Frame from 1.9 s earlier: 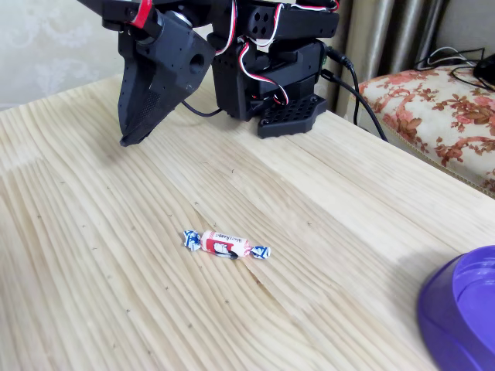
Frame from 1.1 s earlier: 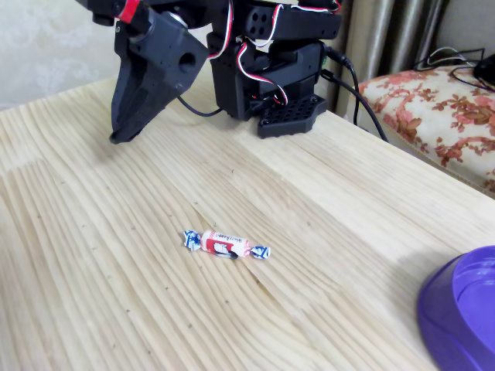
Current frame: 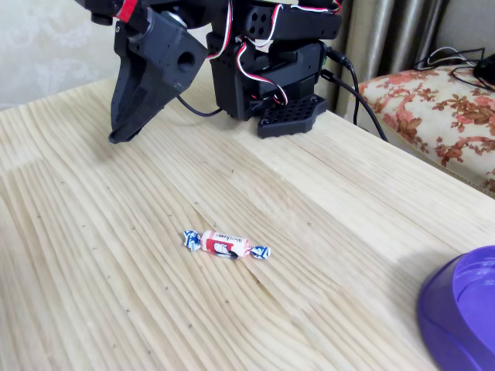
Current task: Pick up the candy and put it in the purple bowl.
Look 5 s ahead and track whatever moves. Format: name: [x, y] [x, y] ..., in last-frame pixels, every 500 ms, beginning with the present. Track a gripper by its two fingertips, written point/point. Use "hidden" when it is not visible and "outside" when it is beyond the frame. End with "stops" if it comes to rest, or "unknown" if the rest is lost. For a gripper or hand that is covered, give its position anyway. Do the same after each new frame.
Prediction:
black robot gripper: [114, 132]/[112, 141] [115, 134]/[114, 142] [112, 124]/[111, 133] [103, 98]/[102, 107] [94, 73]/[94, 81] [131, 90]/[136, 100] [158, 132]/[176, 129] [182, 180]/[214, 159] [203, 222]/[245, 186] [206, 241]/[244, 200] [210, 250]/[242, 212]

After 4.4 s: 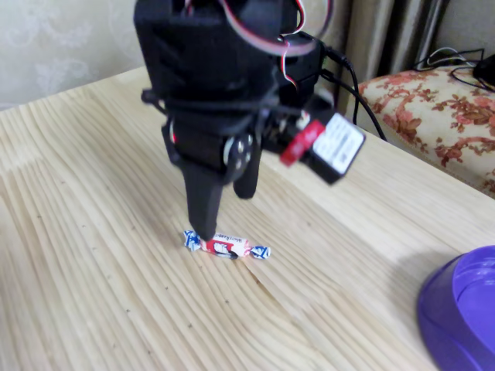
White Rabbit wrapped candy: [225, 244] [225, 244] [225, 244] [224, 240] [221, 221] [218, 201] [259, 136] [323, 56] hidden hidden hidden
black robot gripper: [206, 239]/[244, 197] [210, 249]/[243, 210] [213, 258]/[241, 222] [216, 261]/[239, 229] [213, 238]/[237, 216] [210, 215]/[236, 203] [252, 145]/[279, 144] [316, 62]/[345, 66] outside outside outside

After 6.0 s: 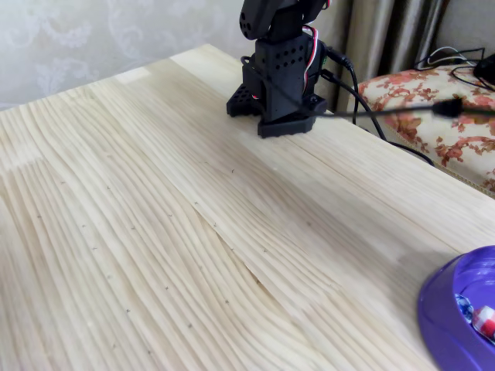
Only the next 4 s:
black robot gripper: outside outside outside [77, 71]/[79, 80] [99, 99]/[99, 107] [120, 126]/[119, 134] [125, 131]/[123, 140] stops

